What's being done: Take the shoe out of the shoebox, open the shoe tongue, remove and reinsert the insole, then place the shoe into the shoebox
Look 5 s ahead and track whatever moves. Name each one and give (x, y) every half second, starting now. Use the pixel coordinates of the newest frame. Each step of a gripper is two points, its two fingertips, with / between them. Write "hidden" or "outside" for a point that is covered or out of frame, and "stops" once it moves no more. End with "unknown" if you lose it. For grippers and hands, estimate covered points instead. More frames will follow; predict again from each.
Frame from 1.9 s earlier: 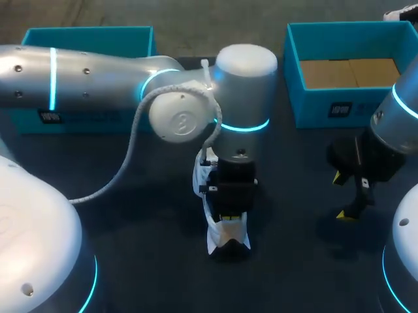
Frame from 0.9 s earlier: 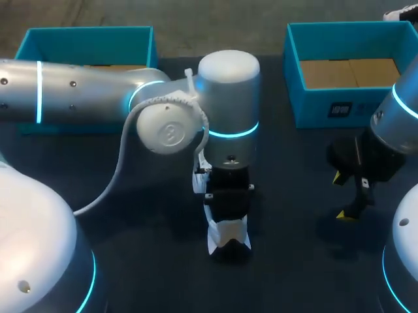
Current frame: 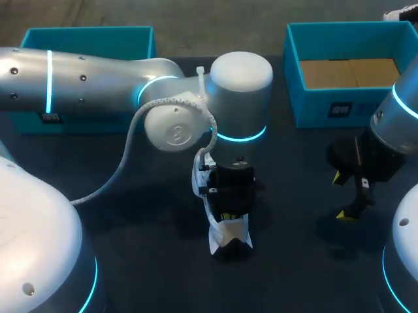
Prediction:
robot's left gripper: (229, 217)/(229, 217) (228, 216)/(227, 216) (220, 203)/(220, 203) (225, 203)/(216, 204) (226, 203)/(207, 207) (235, 202)/(199, 209) (234, 196)/(199, 203) (237, 190)/(202, 197) (235, 173)/(200, 182) (224, 156)/(195, 164) (216, 175)/(205, 178)

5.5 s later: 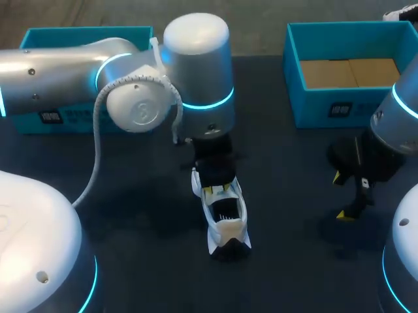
robot's left gripper: (223, 189)/(212, 191) (225, 190)/(213, 193) (228, 175)/(199, 184) (228, 168)/(191, 182) (215, 174)/(184, 200) (201, 177)/(186, 210) (214, 201)/(220, 236) (215, 203)/(230, 236) (222, 211)/(235, 244) (230, 224)/(242, 256) (231, 234)/(241, 260)

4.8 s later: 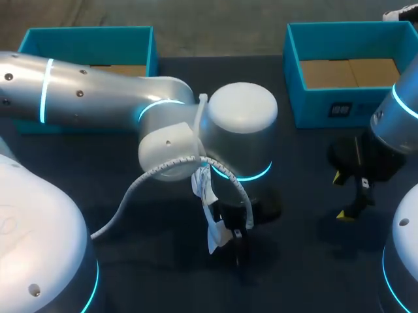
white and beige sneaker: (220, 201) (220, 193) (221, 186) (220, 167) (209, 122) (187, 71) (166, 31) (144, 10) (121, 3) (109, 0) (106, 0)
robot's left gripper: (231, 230)/(242, 260) (231, 238)/(239, 258) (231, 241)/(234, 247) (231, 219)/(232, 224) (214, 172)/(214, 177) (179, 99)/(179, 103) (152, 46)/(152, 49) (143, 36)/(143, 39) outside/(98, 2) outside outside

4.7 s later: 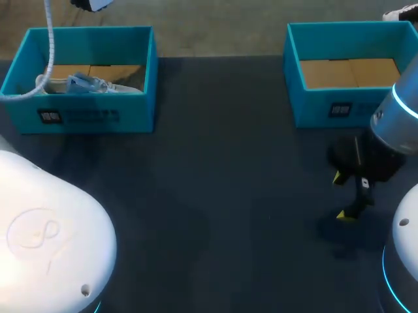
white and beige sneaker: (107, 0) (104, 0) (97, 0) (92, 2) (85, 6) (81, 22) (80, 27) (81, 34) (81, 43) (82, 49) (85, 52)
robot's left gripper: outside outside outside outside (30, 1)/(24, 1) (31, 24)/(25, 24) (29, 27)/(24, 27) (33, 36)/(27, 35) (33, 41)/(28, 40) (34, 50)/(28, 49) (38, 50)/(32, 49)

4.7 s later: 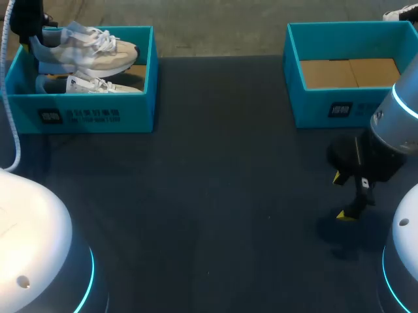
white and beige sneaker: (83, 52) (86, 53) (89, 54) (93, 57) (95, 62) (95, 64) stops
robot's left gripper: (35, 51)/(30, 50) (39, 49)/(34, 49) (42, 50)/(37, 49) (47, 57)/(42, 56) (49, 61)/(44, 60) (49, 64)/(44, 64) (51, 65)/(46, 64) (52, 67)/(46, 67) (55, 67)/(43, 66) (63, 59)/(36, 58) (59, 47)/(29, 47)

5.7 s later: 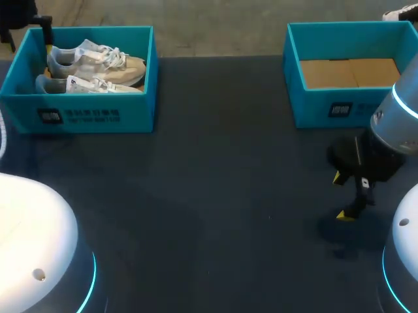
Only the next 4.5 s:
robot's left gripper: (47, 52)/(15, 51) (42, 70)/(8, 69) (44, 75)/(11, 74) (49, 85)/(17, 83) (52, 87)/(20, 86) (54, 90)/(24, 90) (56, 95)/(26, 94) (57, 99)/(27, 98) (49, 100)/(35, 100) (43, 100)/(38, 100)

